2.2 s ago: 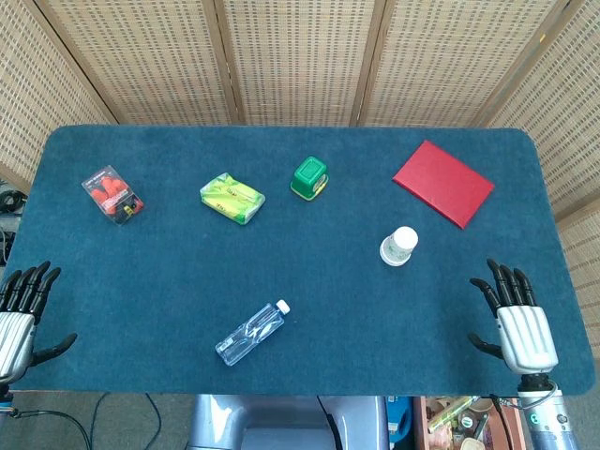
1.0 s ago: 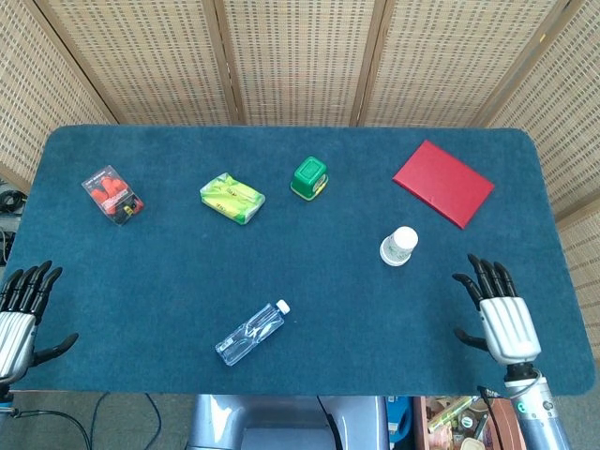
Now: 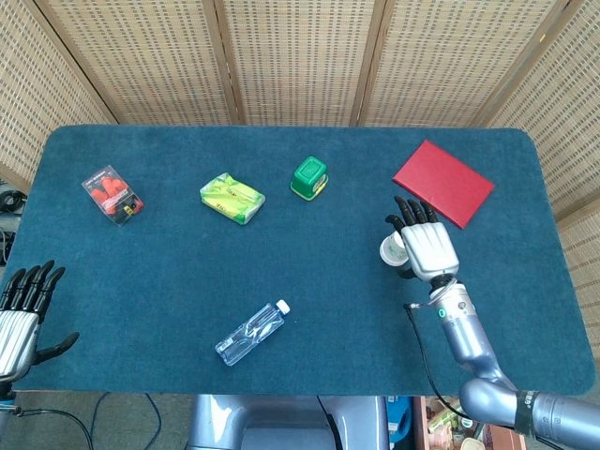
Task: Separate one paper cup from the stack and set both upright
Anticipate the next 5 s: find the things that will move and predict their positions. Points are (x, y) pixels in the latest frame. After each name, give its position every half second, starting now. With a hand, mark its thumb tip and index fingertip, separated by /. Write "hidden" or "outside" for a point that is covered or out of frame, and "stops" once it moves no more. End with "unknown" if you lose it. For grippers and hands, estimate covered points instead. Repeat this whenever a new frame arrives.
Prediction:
white paper cup stack with green print: (398, 247) (398, 247) (398, 247) (398, 247) (398, 247) (397, 247) (389, 245) (370, 242) (334, 238) (316, 230) (312, 223)
white paper cup with blue print: (397, 248) (397, 248) (397, 248) (397, 248) (396, 249) (395, 249) (386, 246) (366, 243) (330, 239) (311, 231) (307, 224)
left robot hand: (79, 333)/(65, 268) (79, 332)/(66, 267) (79, 332)/(67, 267) (80, 332)/(67, 268) (81, 333)/(68, 269) (81, 333)/(68, 268) (81, 333)/(68, 268) (84, 333)/(71, 269) (89, 333)/(77, 268) (113, 322)/(91, 255) (153, 300)/(136, 240)
right robot hand: (397, 269)/(386, 219) (397, 263)/(390, 217) (399, 261)/(393, 219) (399, 259)/(394, 221) (403, 260)/(399, 226) (400, 259)/(397, 230) (391, 258)/(393, 229) (374, 255)/(382, 225) (340, 252)/(348, 219) (321, 244)/(330, 209) (317, 237)/(326, 202)

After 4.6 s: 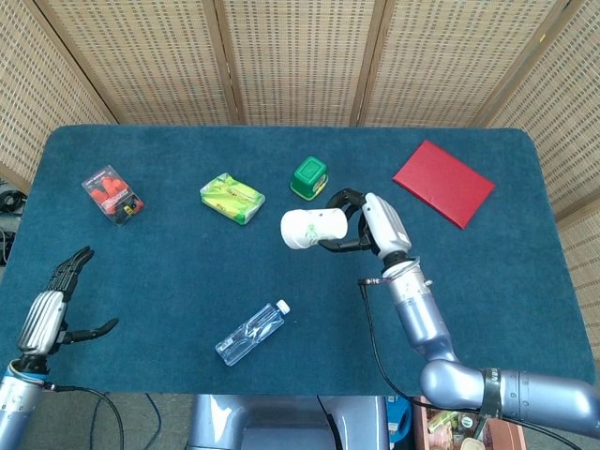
white paper cup stack with green print: (314, 228) (312, 222) (307, 220) (301, 225) (300, 228) (302, 230) (302, 231) (301, 233) (304, 234) (306, 235) (310, 234)
white paper cup with blue print: (309, 229) (307, 223) (303, 221) (296, 226) (295, 229) (297, 231) (297, 232) stops
left robot hand: (118, 320)/(94, 252) (162, 295)/(147, 237) (198, 276)/(190, 227) (220, 265)/(216, 229) (235, 260)/(232, 237) (252, 255)/(250, 239) (265, 256)/(262, 239) (274, 256)/(269, 237) (282, 256)/(274, 235) (283, 256)/(275, 234) (279, 255)/(271, 234)
right robot hand: (319, 242)/(328, 207) (316, 236)/(326, 201) (312, 235)/(321, 199) (305, 240)/(314, 203) (304, 243)/(313, 207) (307, 245)/(315, 208) (307, 246)/(316, 210) (307, 248)/(314, 212) (309, 248)/(316, 213) (311, 249)/(318, 215) (314, 248)/(322, 215)

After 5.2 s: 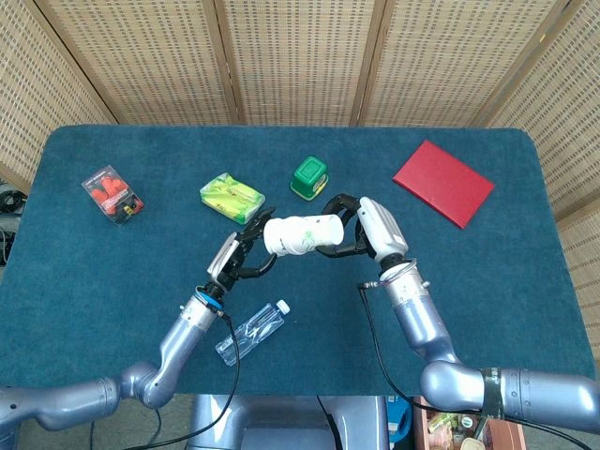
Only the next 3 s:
white paper cup stack with green print: (312, 233) (321, 230) (334, 234) (373, 247) (406, 260) (412, 278) (410, 283)
white paper cup with blue print: (292, 234) (264, 232) (239, 235) (202, 246) (168, 262) (157, 285) (150, 279)
left robot hand: (276, 254)/(268, 233) (252, 253)/(241, 233) (225, 256)/(215, 235) (184, 264)/(179, 248) (152, 279)/(150, 269) (142, 296)/(150, 264) (137, 306)/(137, 247)
right robot hand: (316, 247)/(323, 214) (324, 245)/(332, 211) (337, 250)/(345, 216) (375, 262)/(382, 230) (408, 274)/(413, 243) (415, 293)/(418, 262) (421, 300)/(420, 248)

